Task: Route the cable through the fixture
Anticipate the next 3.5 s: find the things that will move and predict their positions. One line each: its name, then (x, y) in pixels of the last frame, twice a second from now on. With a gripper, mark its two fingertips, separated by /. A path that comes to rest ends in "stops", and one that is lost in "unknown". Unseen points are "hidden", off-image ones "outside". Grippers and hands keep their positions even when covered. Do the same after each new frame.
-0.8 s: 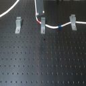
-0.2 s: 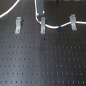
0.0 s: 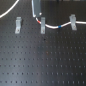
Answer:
white cable with colored tape: (38, 21) (38, 20) (38, 20) (38, 21) (39, 22) (41, 23) stops
robot gripper: outside outside (27, 12)/(27, 10) (24, 14)/(24, 13) (19, 18)/(19, 16) (14, 21)/(14, 19) (12, 22)/(13, 21) (11, 23)/(12, 21)

